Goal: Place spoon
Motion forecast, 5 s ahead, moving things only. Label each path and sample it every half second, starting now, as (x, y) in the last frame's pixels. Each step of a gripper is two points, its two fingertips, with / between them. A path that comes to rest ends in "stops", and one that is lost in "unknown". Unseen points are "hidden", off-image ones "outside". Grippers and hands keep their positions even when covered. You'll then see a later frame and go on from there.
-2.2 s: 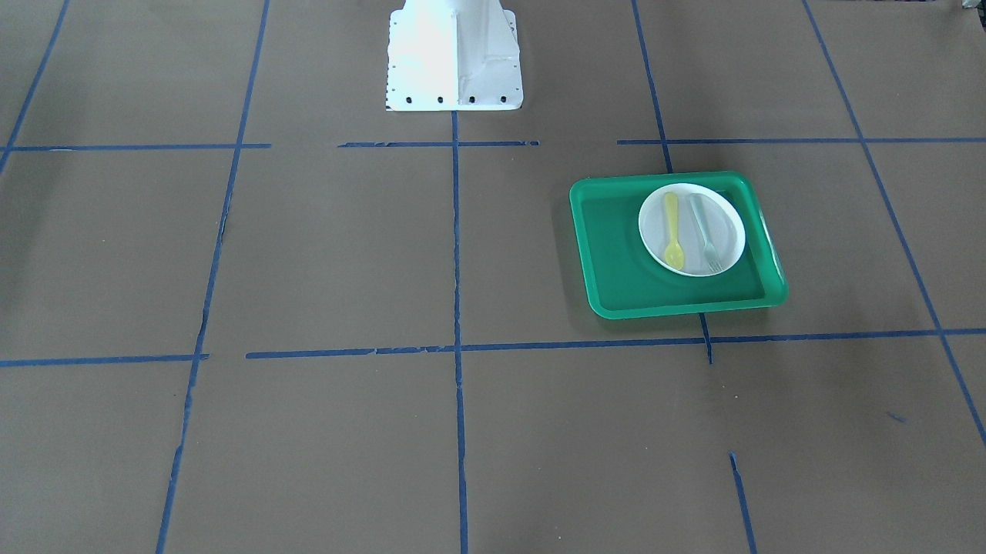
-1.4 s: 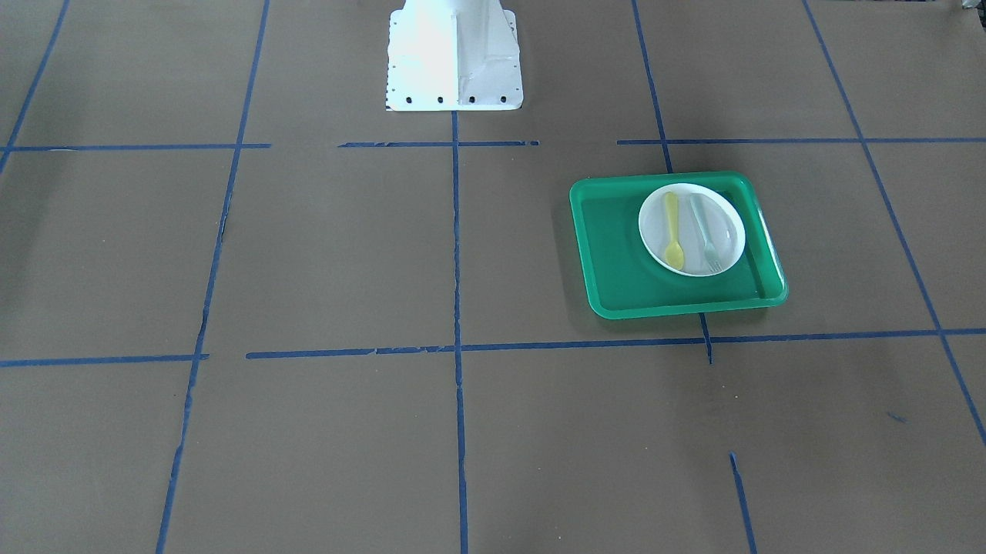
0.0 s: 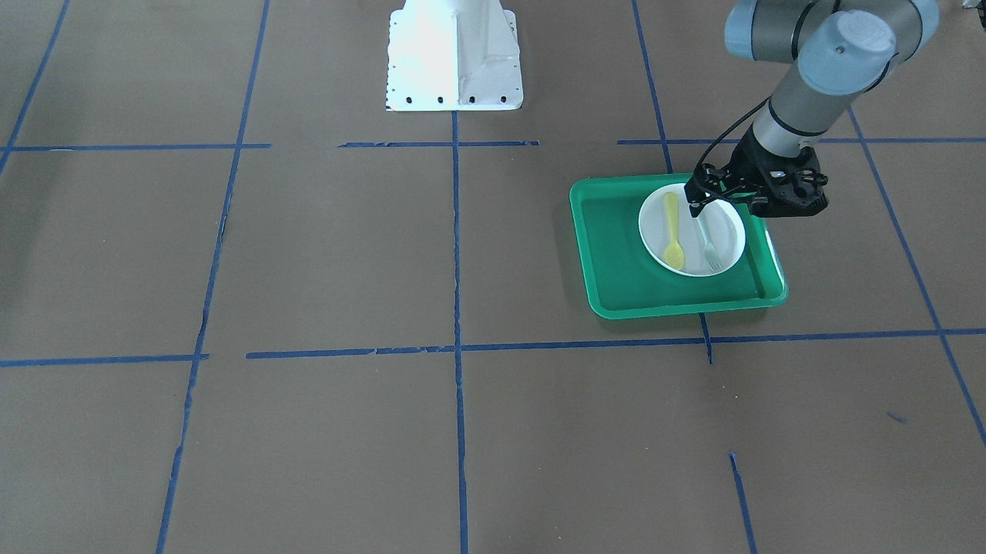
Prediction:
yellow plastic spoon: (673, 234) (673, 234) (673, 234) (673, 234) (673, 234) (674, 234) (675, 234) (683, 228) (688, 223) (665, 232) (637, 231)
robot's left gripper: (748, 217)/(693, 218) (715, 234)/(669, 236) (703, 240)/(664, 241) (692, 242)/(658, 242) (688, 242)/(658, 242) (684, 242)/(661, 243) (676, 243)/(668, 243) (676, 235)/(668, 235) (695, 226)/(686, 225) (675, 236)/(666, 236) (635, 236)/(627, 237)

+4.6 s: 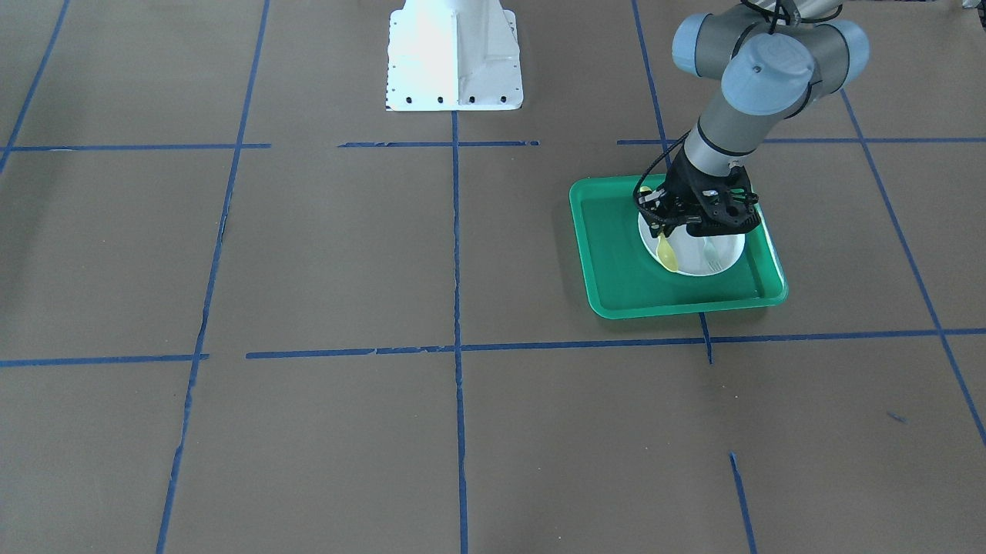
yellow plastic spoon: (659, 234) (632, 231) (616, 233) (609, 236) stops
robot's left gripper: (664, 239)/(656, 239) (633, 237)/(625, 238) (615, 241)/(607, 242) (610, 241)/(602, 241) (619, 240)/(594, 241) (634, 235)/(584, 237) (673, 215)/(617, 213) (748, 201)/(683, 194) (954, 211)/(880, 197) outside outside

